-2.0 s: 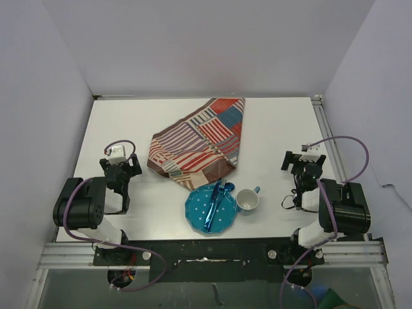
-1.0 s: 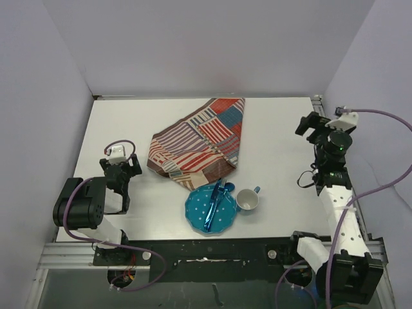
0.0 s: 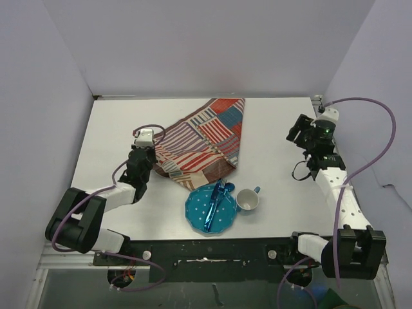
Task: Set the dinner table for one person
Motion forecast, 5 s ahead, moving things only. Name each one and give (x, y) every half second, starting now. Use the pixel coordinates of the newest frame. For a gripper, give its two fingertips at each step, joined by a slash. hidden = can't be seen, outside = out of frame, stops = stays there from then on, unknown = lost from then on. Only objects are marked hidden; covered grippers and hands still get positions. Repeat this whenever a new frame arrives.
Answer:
robot's left gripper: (148, 144)/(152, 144) (158, 139)/(160, 139) (161, 153)/(165, 152) (155, 163)/(164, 159) (154, 171)/(164, 167) (162, 174)/(163, 174) (162, 165)/(164, 164) (163, 151)/(164, 150) (162, 150)/(167, 149) (156, 160)/(164, 157) (155, 168)/(164, 165)
robot's right gripper: (291, 130)/(306, 136) (267, 131)/(277, 133) (226, 136)/(239, 134) (207, 135)/(219, 131) (202, 150)/(215, 145) (214, 146)/(215, 146) (221, 142)/(222, 142) (246, 135)/(248, 134) (233, 143)/(247, 140) (218, 153)/(231, 148) (221, 154)/(232, 150)

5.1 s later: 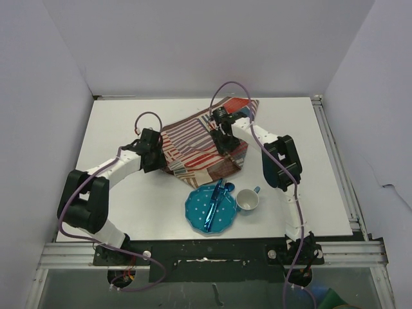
patchwork striped placemat: (207, 142) (208, 141) (210, 139) (212, 135) (219, 135) (225, 134) (223, 134) (223, 134) (226, 133) (234, 129) (237, 129)
robot's left gripper: (155, 169)/(165, 166) (160, 168)/(162, 168) (162, 166)/(163, 165) (158, 148)/(159, 148) (159, 133)/(161, 132) (155, 120)/(159, 119) (161, 153)/(168, 151) (176, 163)/(190, 158) (184, 162)/(185, 161) (186, 138)/(188, 138) (186, 119)/(188, 119)
robot's right gripper: (223, 153)/(231, 150) (228, 150)/(229, 150) (234, 139)/(235, 138) (256, 139)/(257, 139) (266, 154)/(273, 153) (256, 145)/(270, 144) (237, 152)/(252, 150) (233, 153)/(248, 149) (234, 153)/(249, 150) (238, 155)/(253, 152) (238, 157)/(253, 154)

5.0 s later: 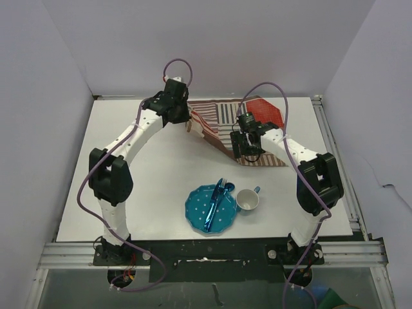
patchwork striped placemat: (238, 129) (229, 132) (221, 134) (221, 135) (221, 134) (221, 133) (224, 132) (225, 132) (225, 132) (225, 132) (220, 133)
robot's left gripper: (186, 119)/(188, 119) (177, 128)/(191, 125) (170, 126)/(187, 123) (172, 174)/(188, 172) (171, 170)/(187, 168) (177, 169)/(178, 169) (180, 151)/(182, 151) (176, 135)/(178, 135) (177, 142)/(179, 142) (180, 143)/(182, 143) (180, 148)/(182, 147)
robot's right gripper: (238, 157)/(253, 154) (238, 158)/(253, 155) (237, 159)/(251, 156) (238, 158)/(252, 155) (239, 159)/(254, 157) (242, 159)/(256, 157) (243, 160)/(258, 158) (245, 161)/(260, 159) (273, 122)/(288, 123) (275, 120)/(287, 123) (270, 121)/(273, 122)

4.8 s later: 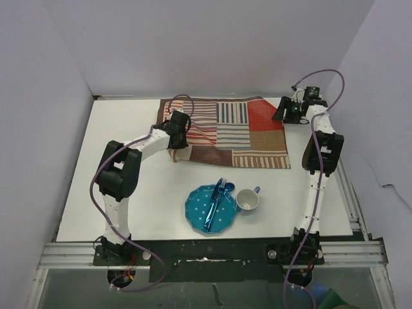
patchwork striped placemat: (225, 132) (215, 134) (204, 136) (199, 138) (200, 139) (202, 139) (208, 136) (214, 134) (217, 134) (216, 138) (216, 139)
robot's left gripper: (180, 146)/(182, 146) (181, 148)/(183, 148) (182, 148)/(183, 148) (182, 150)/(183, 150) (182, 149)/(184, 149) (180, 147)/(182, 147) (171, 151)/(173, 151) (169, 156)/(171, 155) (168, 166)/(178, 165) (164, 172)/(176, 171) (162, 181)/(173, 180)
robot's right gripper: (272, 119)/(282, 122) (267, 126)/(268, 126) (252, 129)/(253, 128) (253, 133)/(255, 132) (264, 131)/(280, 125) (252, 127)/(253, 126) (247, 148)/(248, 148) (261, 133)/(262, 133) (260, 133)/(268, 133) (258, 136)/(267, 136) (255, 140)/(264, 140)

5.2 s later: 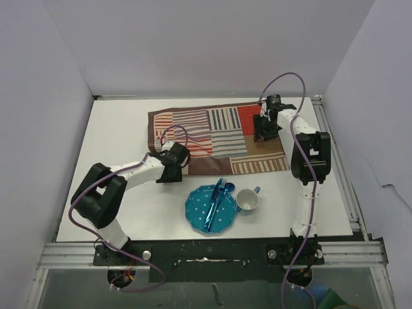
patchwork striped placemat: (216, 139) (221, 135) (222, 133) (223, 132) (224, 130) (224, 129) (224, 129) (224, 129) (227, 126) (218, 137) (214, 140)
robot's left gripper: (163, 180)/(174, 179) (173, 170)/(175, 170) (174, 166)/(176, 166) (172, 150)/(173, 150) (148, 154)/(151, 153) (139, 158)/(142, 157) (140, 161)/(143, 159) (142, 163)/(145, 162) (149, 166)/(151, 165) (154, 164)/(157, 163) (146, 146)/(149, 145)
robot's right gripper: (255, 140)/(265, 140) (256, 140)/(265, 140) (254, 143)/(263, 142) (223, 146)/(231, 141) (208, 154)/(216, 147) (190, 161)/(196, 152) (188, 159)/(193, 151) (189, 153)/(190, 152) (191, 127)/(192, 126) (194, 137)/(196, 135) (188, 145)/(198, 134)

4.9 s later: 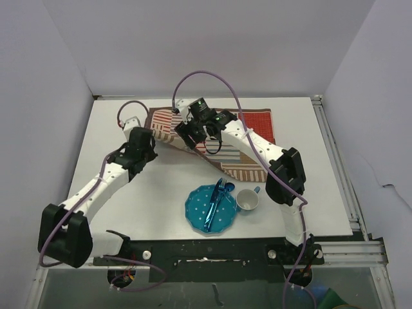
patchwork striped placemat: (215, 139) (209, 145) (209, 145) (209, 145) (209, 145) (211, 137) stops
robot's left gripper: (148, 153)/(151, 151) (141, 138)/(144, 136) (150, 151)/(152, 150) (156, 161)/(158, 160) (160, 163)/(161, 162) (164, 156)/(166, 155) (170, 156)/(172, 156) (171, 160)/(172, 159) (173, 163)/(175, 162) (173, 165)/(175, 165) (172, 160)/(174, 160)
robot's right gripper: (188, 143)/(198, 133) (180, 156)/(188, 144) (213, 143)/(224, 137) (245, 152)/(246, 151) (251, 157)/(253, 157) (255, 151)/(256, 151) (255, 143)/(256, 143) (254, 151)/(256, 151) (248, 156)/(250, 156) (250, 155)/(251, 155) (248, 159)/(250, 159)

